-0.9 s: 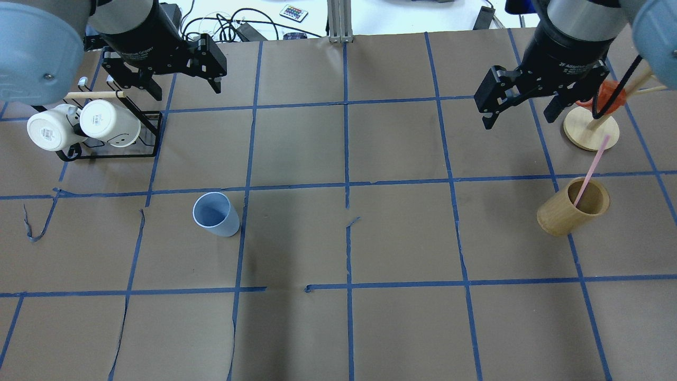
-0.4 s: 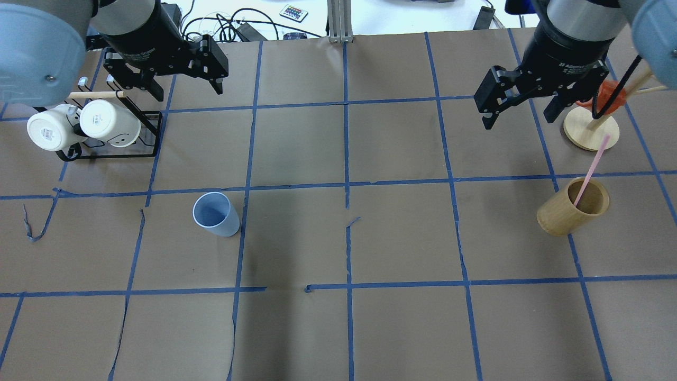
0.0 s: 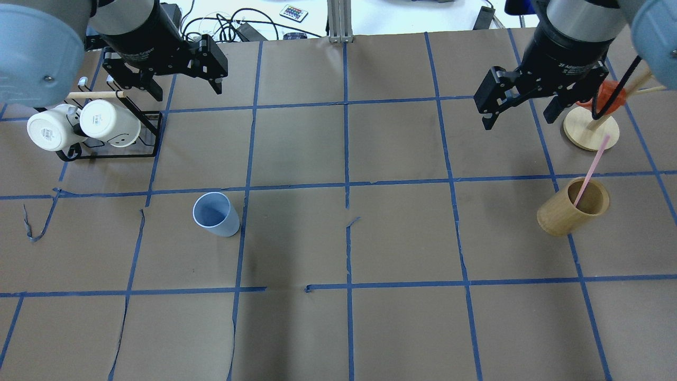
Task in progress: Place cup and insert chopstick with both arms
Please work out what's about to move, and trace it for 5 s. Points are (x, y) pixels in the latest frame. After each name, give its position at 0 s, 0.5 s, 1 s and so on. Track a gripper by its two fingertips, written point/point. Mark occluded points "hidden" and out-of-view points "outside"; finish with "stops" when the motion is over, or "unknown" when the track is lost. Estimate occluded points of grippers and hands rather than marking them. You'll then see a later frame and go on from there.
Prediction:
light blue cup: (216, 214) (216, 214) (216, 214) (216, 214) (216, 214) (216, 214) (216, 214) (216, 213) (222, 204) (261, 193) (312, 183)
robot's left gripper: (163, 95)/(217, 88) (163, 96)/(217, 89) (163, 96)/(217, 89) (158, 96)/(212, 91) (154, 114)/(207, 111) (152, 170)/(199, 167) (161, 206)/(203, 202) (184, 214)/(205, 211) (197, 208)/(199, 208) (235, 195)/(237, 194) (291, 181)/(293, 181)
robot's right gripper: (487, 124)/(543, 119) (487, 125)/(543, 119) (487, 125)/(543, 120) (487, 125)/(543, 120) (502, 124)/(560, 120) (549, 115)/(609, 112) (568, 129)/(626, 129) (579, 148)/(632, 152) (581, 146)/(625, 148) (585, 141)/(608, 143) (595, 139)/(600, 139)

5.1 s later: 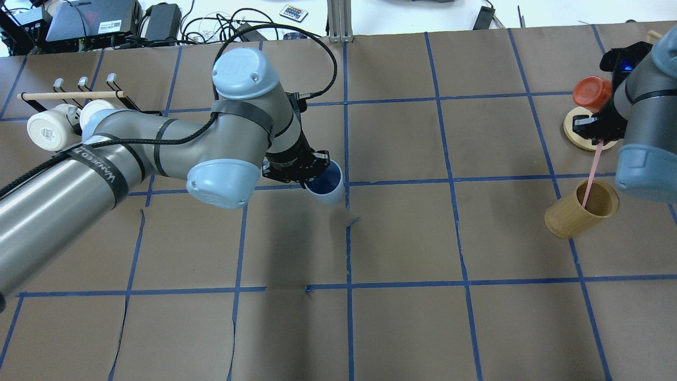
light blue cup: (325, 181) (337, 192) (343, 197) (343, 197) (343, 197) (343, 197) (343, 197) (343, 197) hidden hidden (343, 197)
pink chopstick: (589, 183) (601, 173) (622, 146) (604, 118) (519, 105) (445, 111) (371, 118) hidden hidden hidden (345, 173)
robot's left gripper: (303, 182)/(305, 181) (322, 194)/(324, 194) (323, 198)/(326, 197) (314, 184)/(335, 180) (258, 132)/(304, 127) (175, 112)/(228, 111) (163, 111)/(216, 109) (159, 129)/(213, 127) stops
robot's right gripper: (595, 139)/(600, 139) (604, 129)/(609, 129) (630, 94)/(635, 94) (620, 56)/(626, 56) (538, 49)/(543, 50) (445, 48)/(450, 49) (372, 73)/(376, 74) (350, 94)/(354, 95) (347, 107)/(352, 108) (338, 108)/(361, 114) (333, 92)/(383, 103)

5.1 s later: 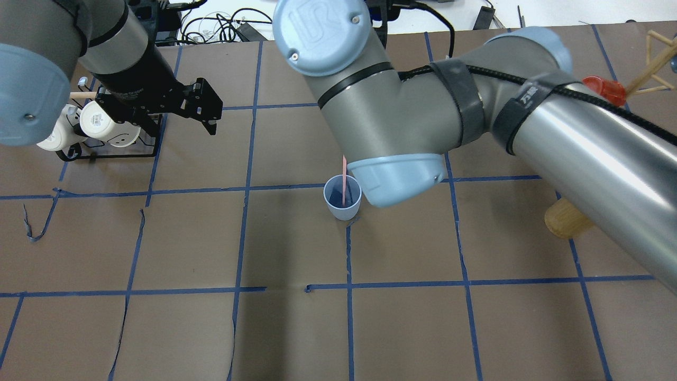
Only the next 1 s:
robot's right gripper: (342, 86)/(393, 94) (404, 73)/(458, 73) (475, 83)/(533, 78)

